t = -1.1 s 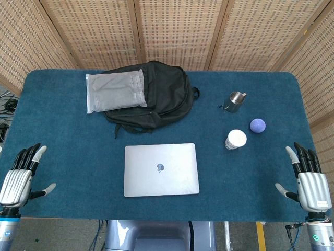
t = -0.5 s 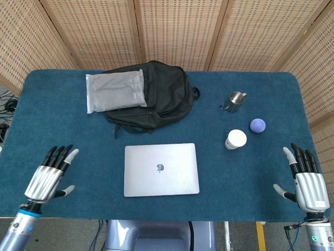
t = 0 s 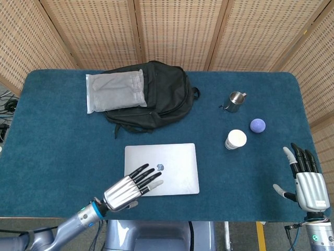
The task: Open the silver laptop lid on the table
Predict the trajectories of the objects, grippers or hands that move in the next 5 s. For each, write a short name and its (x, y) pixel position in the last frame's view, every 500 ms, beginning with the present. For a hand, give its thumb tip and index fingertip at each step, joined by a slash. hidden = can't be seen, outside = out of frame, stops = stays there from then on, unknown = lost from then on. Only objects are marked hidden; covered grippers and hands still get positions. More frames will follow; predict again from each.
silver laptop: (161, 170) (161, 170) (161, 170) (161, 170) (162, 168) (162, 166) (162, 155) (162, 151) (161, 149) (157, 151) (156, 151)
left robot hand: (137, 203)/(162, 181) (150, 201)/(175, 182) (160, 198)/(184, 179) (162, 198)/(185, 178) (163, 196)/(185, 177) (163, 193)/(184, 175) (165, 177)/(181, 162) (157, 164)/(175, 139) (154, 158)/(171, 133) (151, 151)/(166, 126) (150, 148)/(165, 124)
right robot hand: (273, 185)/(284, 147) (271, 186)/(281, 149) (271, 187)/(281, 149) (271, 186)/(281, 149) (271, 186)/(282, 148) (272, 186)/(282, 149) (272, 186)/(282, 148) (264, 185)/(269, 152) (246, 180)/(239, 159) (216, 180)/(203, 168) (197, 183)/(186, 172)

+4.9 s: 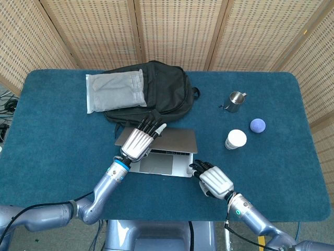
silver laptop: (157, 151) (156, 151) (156, 151) (156, 150) (156, 149) (158, 145) (158, 141) stops
left robot hand: (151, 149)/(166, 124) (148, 146)/(162, 121) (150, 145)/(163, 121) (146, 138)/(158, 114) (137, 124)/(147, 100) (133, 115)/(141, 92) (129, 108)/(137, 85) (125, 106)/(133, 83) (124, 105)/(131, 82) (122, 103)/(128, 79) (116, 105)/(124, 76)
right robot hand: (200, 182)/(188, 171) (188, 186)/(177, 177) (184, 187)/(173, 178) (185, 187)/(174, 178) (185, 187)/(174, 178) (187, 185)/(177, 176) (189, 183)/(179, 175) (191, 183)/(181, 174) (193, 181)/(183, 174) (192, 181)/(183, 173) (192, 178)/(181, 167)

